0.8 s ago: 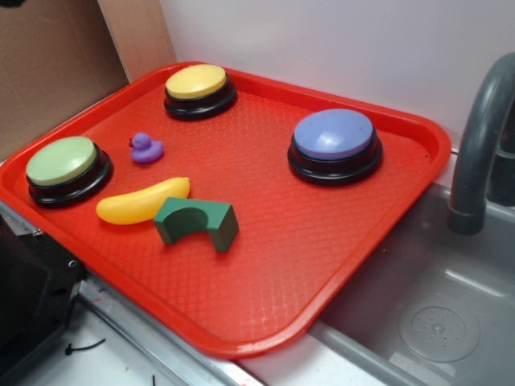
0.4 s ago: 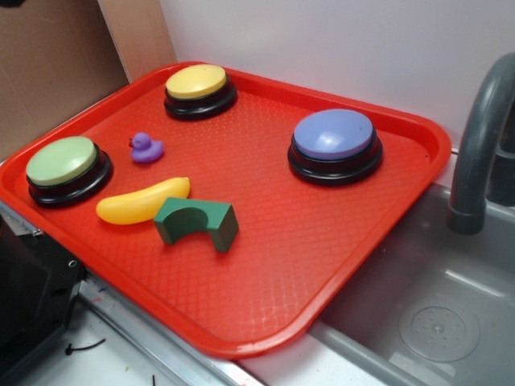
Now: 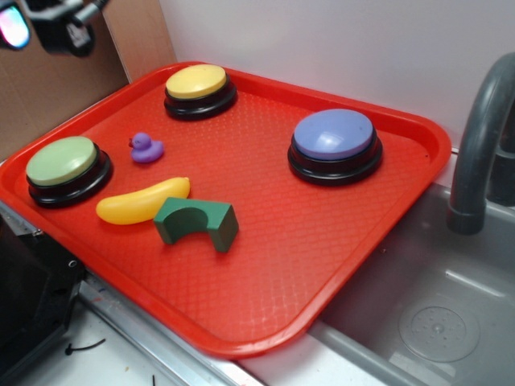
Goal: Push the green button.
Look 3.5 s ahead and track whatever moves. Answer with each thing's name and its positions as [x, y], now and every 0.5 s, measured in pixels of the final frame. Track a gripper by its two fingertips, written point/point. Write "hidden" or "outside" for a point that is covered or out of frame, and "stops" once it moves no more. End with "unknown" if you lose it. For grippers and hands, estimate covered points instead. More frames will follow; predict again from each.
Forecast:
robot's right gripper: [22, 48]/[75, 53] [33, 96]/[78, 103] [36, 144]/[73, 155] [53, 153]/[92, 166] [15, 108]/[60, 119] [9, 93]/[57, 101] [6, 73]/[56, 77] outside/[43, 53]

